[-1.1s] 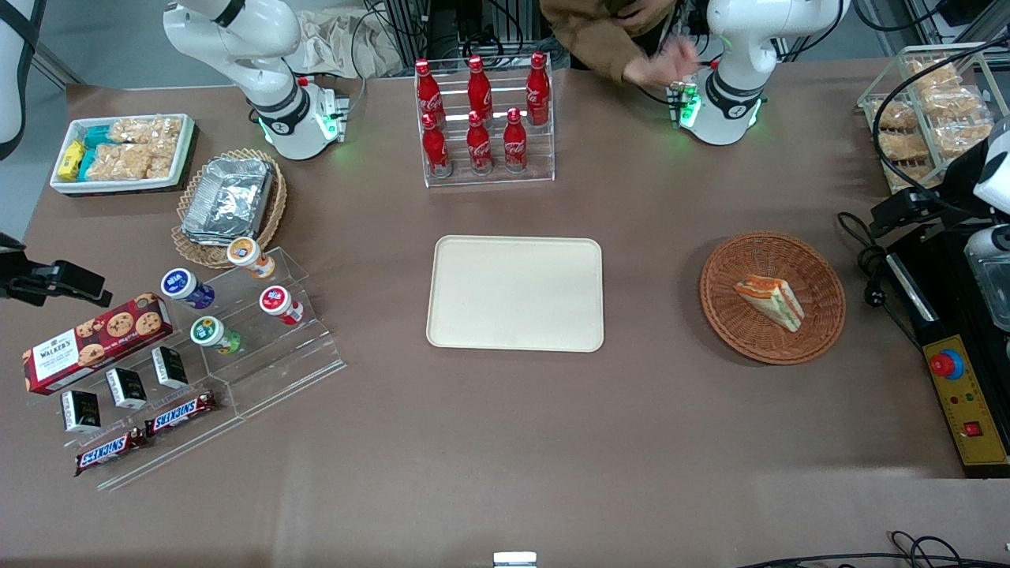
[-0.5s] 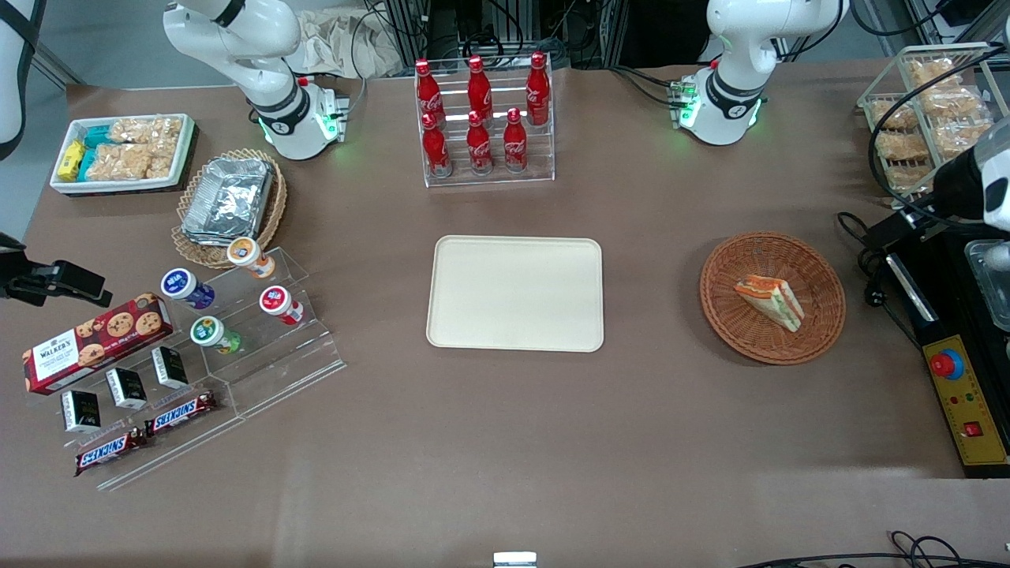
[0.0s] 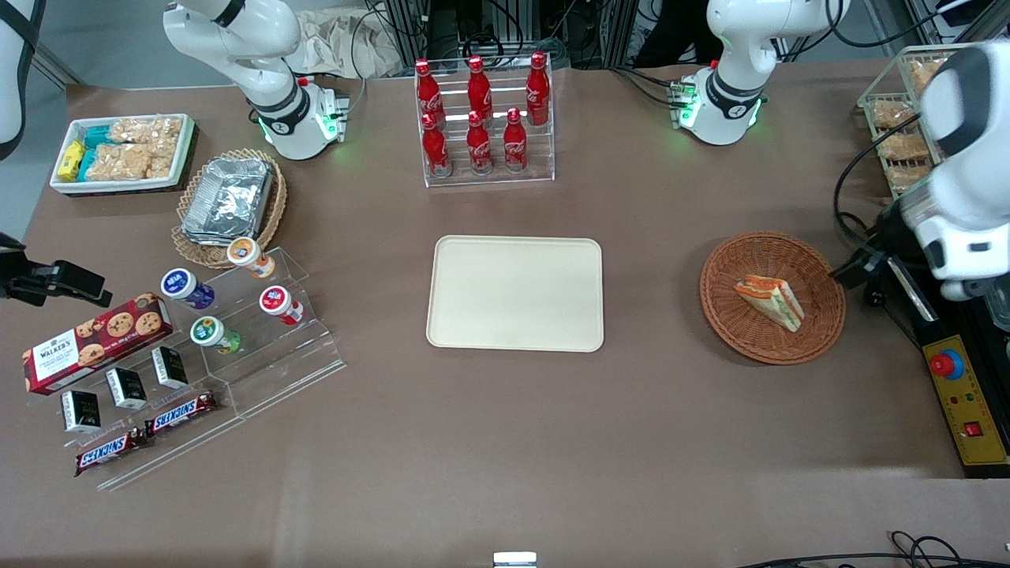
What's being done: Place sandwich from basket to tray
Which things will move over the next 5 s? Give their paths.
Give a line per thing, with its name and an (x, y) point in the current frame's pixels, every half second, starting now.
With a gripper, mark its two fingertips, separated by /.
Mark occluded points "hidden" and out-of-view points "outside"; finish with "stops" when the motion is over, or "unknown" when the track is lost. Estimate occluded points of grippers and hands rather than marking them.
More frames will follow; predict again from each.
wrapped triangular sandwich: (772, 300) (772, 300) (772, 300) (773, 299) (791, 293) (810, 286) (825, 275) (809, 256) (687, 252) (608, 285) (600, 289)
gripper: (838, 277)/(871, 238) (795, 305)/(811, 265) (785, 312)/(796, 274) (767, 312)/(777, 277) (764, 306)/(770, 284) (776, 300)/(779, 292) (830, 271)/(836, 262) (802, 237)/(813, 233) (673, 223)/(686, 222) (587, 256)/(598, 254) (581, 265)/(590, 265)

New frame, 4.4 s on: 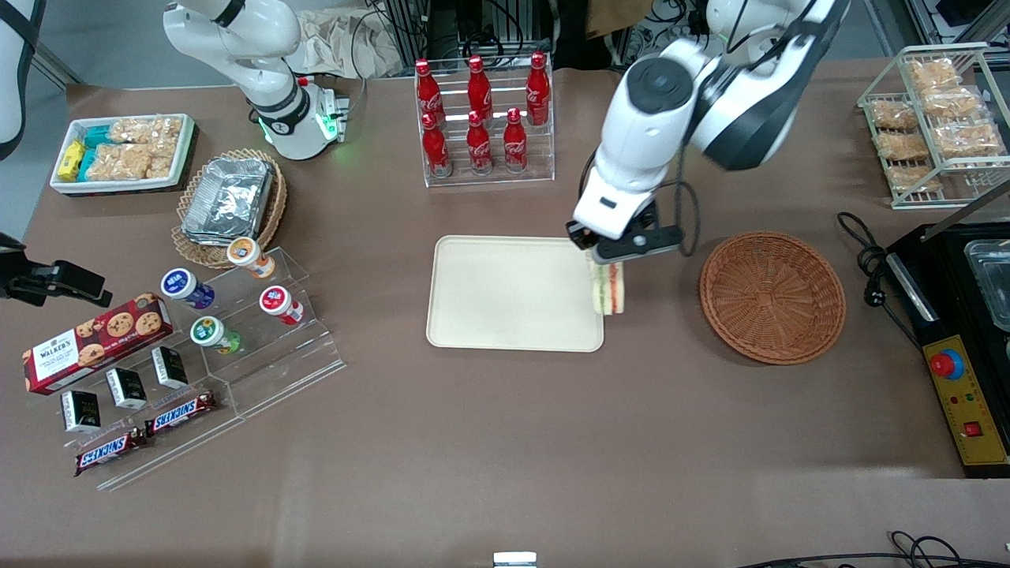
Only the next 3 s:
wrapped triangular sandwich: (609, 284) (601, 288) (593, 293) (585, 297) stops
gripper: (594, 253)/(605, 250) (581, 265)/(591, 264) (579, 276)/(588, 275) (570, 282)/(588, 280) (559, 283)/(599, 279) (565, 279)/(609, 267) (655, 234)/(714, 218)

